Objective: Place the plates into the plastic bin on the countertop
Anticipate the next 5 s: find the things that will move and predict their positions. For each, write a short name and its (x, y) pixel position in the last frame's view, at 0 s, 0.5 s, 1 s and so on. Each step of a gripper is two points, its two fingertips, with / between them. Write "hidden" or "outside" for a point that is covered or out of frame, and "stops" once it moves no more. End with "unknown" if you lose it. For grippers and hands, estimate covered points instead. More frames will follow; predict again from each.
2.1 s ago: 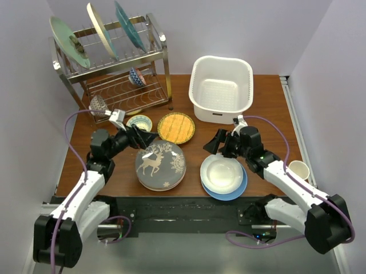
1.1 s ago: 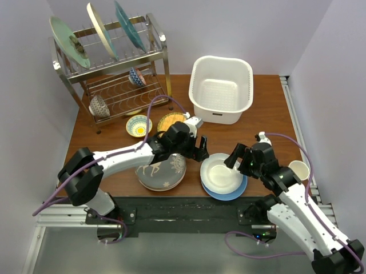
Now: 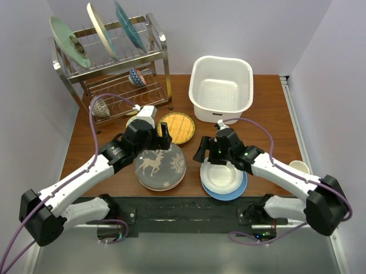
grey reindeer plate: (160, 164) (161, 164) (161, 164) (162, 164) (162, 165) (163, 165) (167, 167) (166, 167) (166, 166) (169, 165) (172, 162)
robot's left gripper: (152, 137)/(171, 139) (131, 151)/(150, 148) (132, 162)/(148, 158) (133, 164)/(148, 161) (133, 163)/(147, 160) (142, 156)/(155, 154) (143, 161)/(156, 159) (143, 164)/(156, 162) (143, 163)/(156, 161) (139, 156)/(158, 155) (141, 145)/(160, 145)
robot's right gripper: (194, 158)/(209, 160) (182, 156)/(194, 156) (181, 156)/(189, 157) (183, 159)/(183, 159) (183, 157)/(183, 157) (186, 156)/(186, 156) (191, 160)/(191, 160) (184, 163)/(187, 163) (183, 160)/(183, 160) (187, 159)/(187, 159) (189, 157)/(189, 157)

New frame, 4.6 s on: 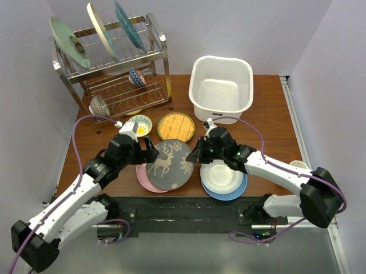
grey reindeer plate: (170, 164) (172, 162) (174, 159) (181, 146) (191, 126) (199, 106) (209, 88) (213, 87) (218, 86) (219, 88) (218, 91)
robot's left gripper: (139, 153)/(158, 152) (142, 143)/(161, 143) (141, 142)/(160, 142) (139, 141)/(158, 140) (142, 147)/(161, 146) (145, 153)/(163, 152) (148, 153)/(166, 152) (151, 154)/(168, 153) (153, 155)/(170, 154) (157, 155)/(172, 155) (158, 154)/(173, 154)
robot's right gripper: (187, 159)/(188, 159) (189, 156)/(189, 156) (191, 151)/(192, 151) (203, 139)/(203, 139) (207, 122)/(207, 122) (214, 102)/(214, 102) (227, 88)/(228, 88) (235, 85)/(235, 85) (235, 87)/(235, 88) (235, 91)/(235, 91) (233, 93)/(233, 93)

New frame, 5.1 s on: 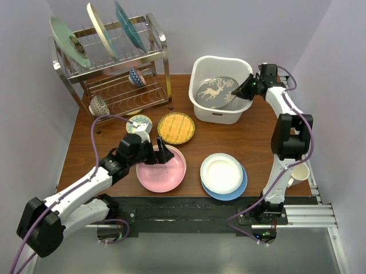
grey reindeer plate: (218, 92) (218, 96) (217, 98) (219, 101) stops
robot's left gripper: (158, 155)/(173, 155) (157, 155)/(173, 155) (157, 155)/(173, 156) (156, 156)/(172, 156) (154, 155)/(170, 155) (149, 151)/(166, 151) (145, 153)/(163, 152) (143, 155)/(162, 153) (141, 156)/(160, 154) stops
robot's right gripper: (232, 93)/(233, 94) (231, 94)/(234, 96) (231, 93)/(235, 96) (232, 91)/(237, 94) (229, 91)/(235, 95) (231, 77)/(237, 80) (211, 99)/(218, 101) (198, 131)/(204, 132) (187, 147)/(193, 146) (181, 162)/(187, 161) (179, 164)/(185, 163)

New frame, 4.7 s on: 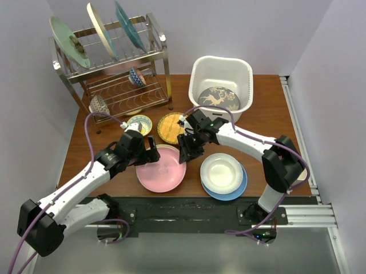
pink plate: (161, 169) (162, 169) (162, 169) (163, 168) (165, 163) (172, 149) (183, 126) (196, 109) (205, 93) (214, 86) (217, 83)
robot's right gripper: (180, 162)/(186, 161) (180, 164)/(183, 163) (182, 163)/(182, 163) (184, 161)/(184, 161) (185, 157)/(185, 157) (193, 146)/(193, 146) (204, 128)/(204, 128) (217, 113)/(217, 113) (227, 98)/(227, 98) (233, 95)/(233, 95) (236, 92)/(236, 92)

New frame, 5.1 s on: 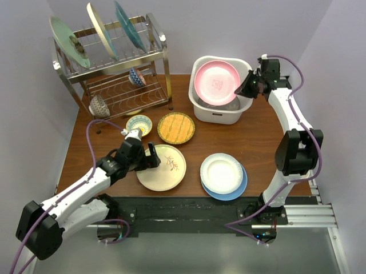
pink plate: (217, 83) (218, 84) (221, 85) (220, 89) (219, 92) (218, 95) (219, 97) stops
robot's right gripper: (237, 92)/(237, 92) (237, 93)/(237, 93) (240, 94)/(240, 94) (237, 96)/(237, 96) (234, 95)/(235, 96) (232, 95)/(237, 97) (230, 87)/(241, 92) (223, 83)/(234, 88) (204, 111)/(216, 113) (190, 140)/(200, 140) (183, 153)/(193, 153)

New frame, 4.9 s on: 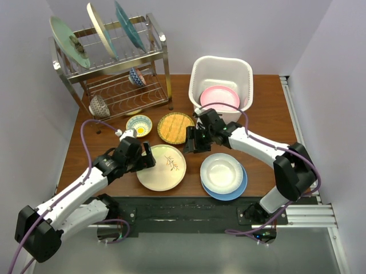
robot's left gripper: (135, 166)/(154, 161) (135, 169)/(153, 164) (137, 169)/(155, 164) (138, 168)/(156, 164) (140, 168)/(158, 164) (142, 168)/(160, 164) (144, 168)/(161, 164) (145, 168)/(162, 164) (144, 169)/(161, 165) (145, 166)/(162, 163) (147, 157)/(164, 156)
robot's right gripper: (183, 152)/(193, 152) (179, 158)/(189, 157) (179, 159)/(188, 158) (178, 161)/(187, 161) (177, 165)/(186, 165) (177, 165)/(185, 165) (178, 164)/(185, 165) (178, 162)/(185, 163) (180, 159)/(181, 159) stops

